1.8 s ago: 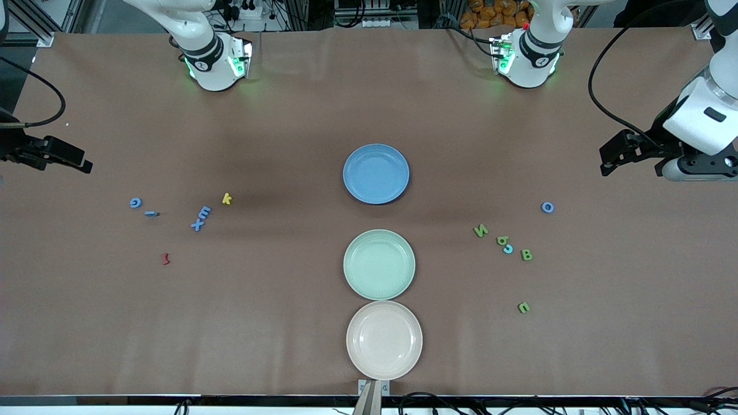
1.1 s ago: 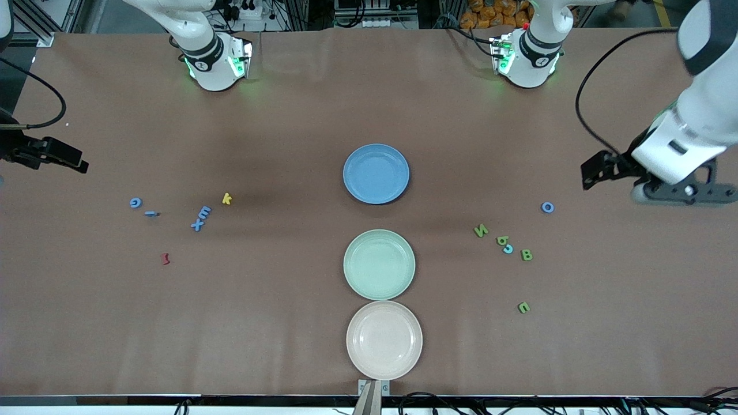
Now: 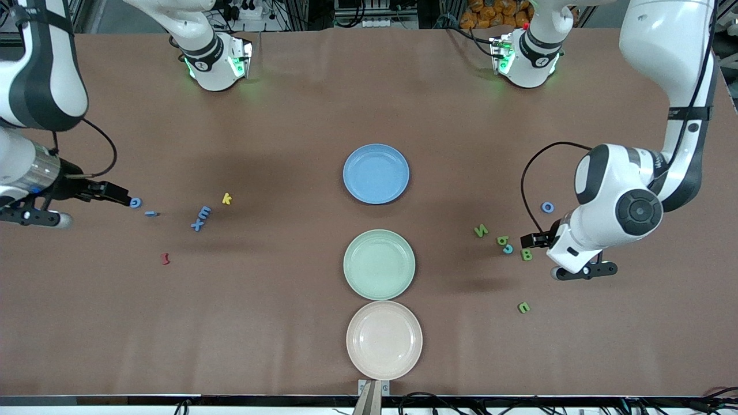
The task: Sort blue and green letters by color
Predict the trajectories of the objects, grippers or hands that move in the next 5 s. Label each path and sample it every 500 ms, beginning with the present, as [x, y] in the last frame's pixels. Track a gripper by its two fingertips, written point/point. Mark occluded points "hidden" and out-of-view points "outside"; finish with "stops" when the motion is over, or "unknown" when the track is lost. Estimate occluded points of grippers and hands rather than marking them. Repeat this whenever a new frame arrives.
robot's left gripper: [527, 245]/[561, 241] [525, 261]/[553, 256] [520, 260]/[544, 255] [518, 257]/[540, 253] [516, 257]/[537, 253] [515, 258]/[534, 254] [517, 258]/[530, 255] [518, 260]/[527, 258] [491, 259]/[500, 259] [430, 253]/[440, 255] [388, 249]/[397, 251]
robot's right gripper: [93, 199]/[128, 202] [130, 216]/[157, 228] [164, 218]/[184, 236] [176, 212]/[194, 231] [189, 212]/[207, 229] [192, 212]/[209, 228] [196, 216]/[208, 226] stops

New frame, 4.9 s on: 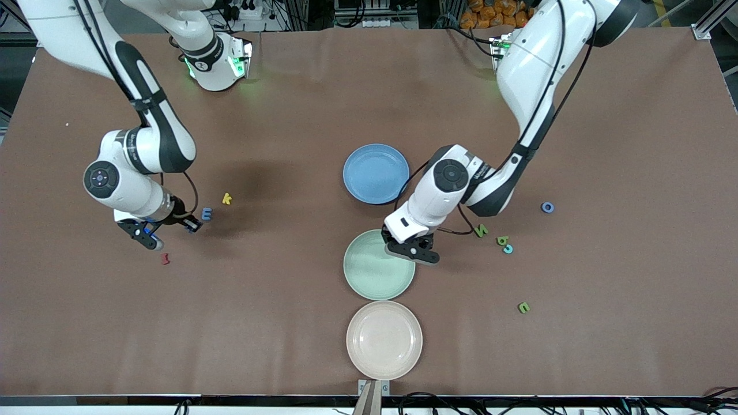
blue letter X: [191, 227] [251, 208] [311, 188] [357, 173] [364, 170] [371, 167] stops
robot's left gripper: [391, 250]/[400, 253] [383, 254]/[404, 260] [424, 256]/[457, 259] [463, 247]/[495, 243] [461, 251]/[483, 235] [463, 248]/[482, 233] [472, 243]/[490, 228] [472, 241]/[488, 228] [475, 237]/[484, 231] [471, 239]/[480, 233] [437, 248]/[446, 243]
robot's right gripper: [193, 220]/[200, 225] [240, 209]/[248, 212] [299, 188]/[308, 191] [353, 171]/[361, 174] [368, 157]/[378, 161] [344, 164]/[370, 177] [292, 201]/[320, 215] [227, 222]/[259, 227] [183, 226]/[215, 226] [178, 216]/[208, 215] [183, 213]/[212, 212]

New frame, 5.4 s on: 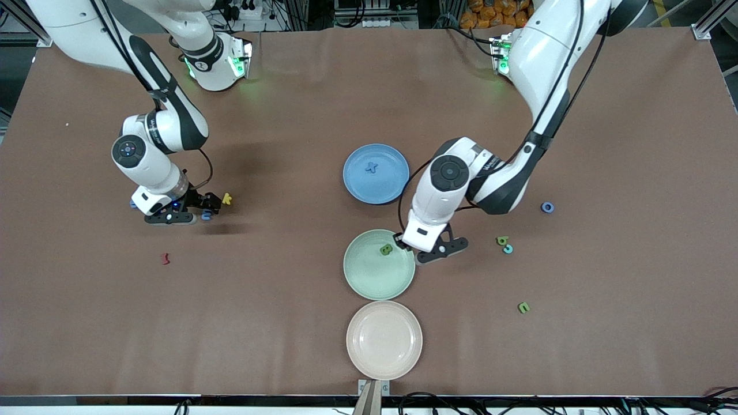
blue letter E: [206, 213] [206, 213] [206, 213] [206, 214] [201, 218] [228, 210] [274, 196] [323, 171] [366, 157] [379, 162] [379, 168]
green letter N: [408, 248] [402, 246] [396, 245] stops
robot's left gripper: [407, 248]/[417, 244] [382, 249]/[392, 246] [392, 263]/[423, 256] [447, 261]/[481, 256] [493, 255]/[524, 250] [488, 245]/[518, 242] [487, 243]/[515, 240] [486, 238]/[511, 235] stops
robot's right gripper: [187, 212]/[216, 211] [191, 212]/[218, 211] [199, 213]/[215, 212] [203, 214]/[211, 213] [196, 217]/[204, 217] [212, 215]/[220, 217] [270, 193]/[278, 197] [319, 167]/[326, 171] [360, 153]/[366, 158] [368, 155]/[379, 165] [347, 166]/[366, 188]

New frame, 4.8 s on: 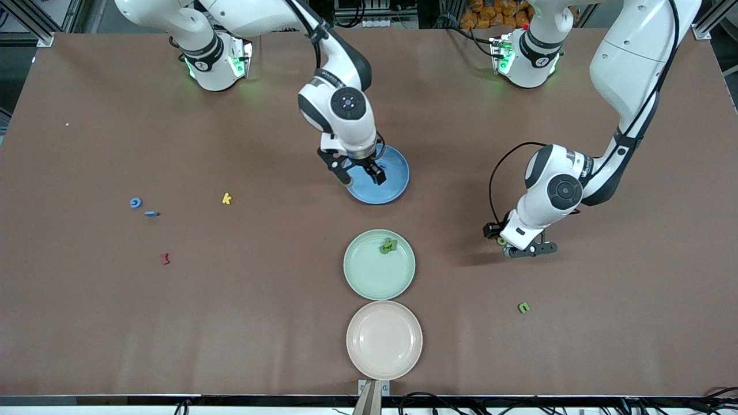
green letter P: [503, 240] [503, 240] [503, 240] [503, 240] [503, 240] [473, 242] hidden hidden [375, 246] stops
robot's left gripper: [488, 236]/[511, 233] [494, 238]/[516, 235] [497, 239]/[517, 237] [500, 241]/[514, 239] [500, 242]/[511, 241] [474, 245]/[485, 245] [413, 240]/[425, 241] [381, 239]/[401, 241] [427, 266]/[459, 264] [502, 275]/[535, 279] [524, 273]/[554, 290]
robot's right gripper: [358, 159]/[376, 179] [317, 185]/[332, 211] [246, 217]/[252, 248] [174, 228]/[174, 259] [152, 209]/[152, 239] [143, 200]/[142, 228] [151, 196]/[150, 222] [154, 197]/[153, 222] [156, 201]/[156, 219] [154, 208]/[154, 212] [153, 209]/[154, 212]

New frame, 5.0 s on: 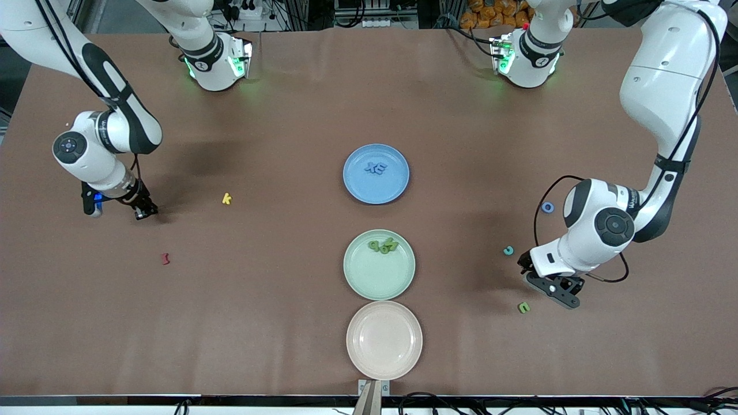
small blue letter: hidden hidden [193, 231] [260, 209] [309, 189] [359, 168] [362, 174] [359, 183] stops
green letter U: [524, 308] [524, 308] [524, 308] [524, 308] [524, 308] [524, 308] [522, 308] [518, 308] [470, 297] hidden hidden
robot's left gripper: [523, 273]/[554, 291] [522, 282]/[545, 307] [519, 291]/[539, 317] [518, 296]/[535, 320] [518, 298]/[533, 320] [519, 303]/[531, 318] [521, 307]/[527, 314] [516, 307]/[523, 314] [449, 289]/[457, 295] [393, 260]/[402, 264] [389, 259]/[412, 267]
robot's right gripper: [153, 209]/[154, 212] [159, 219]/[159, 221] [197, 227]/[199, 228] [260, 207]/[263, 208] [319, 180]/[322, 180] [359, 157]/[362, 158] [365, 164]/[374, 167] [336, 173]/[362, 186] [278, 199]/[307, 210] [199, 220]/[231, 224] [116, 224]/[150, 219]

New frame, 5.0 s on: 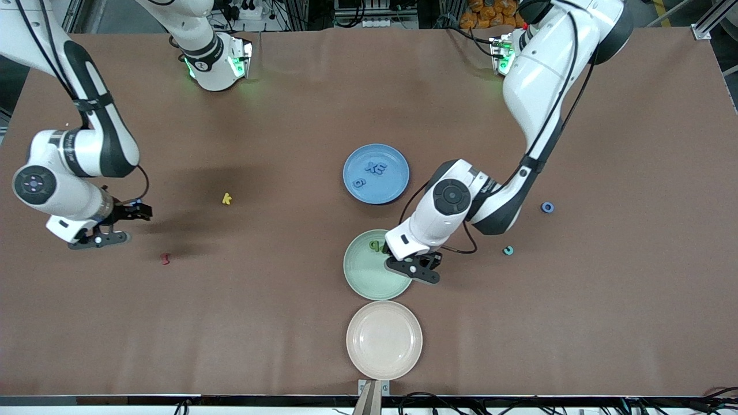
robot's left gripper: [390, 259]/[414, 267] [468, 256]/[509, 261] [560, 226]/[608, 225] [606, 189]/[654, 185] [609, 182]/[657, 177] [601, 173]/[650, 169] [599, 169]/[646, 166] [597, 169]/[644, 166] stops
robot's right gripper: [114, 223]/[147, 218] [105, 208]/[138, 203] [119, 196]/[149, 192] [123, 194]/[152, 191] [130, 198]/[153, 195] [131, 199]/[142, 198] [129, 199]/[145, 199] [130, 200]/[145, 200] [131, 201]/[141, 201] [131, 202]/[141, 203] [138, 208]/[147, 209]

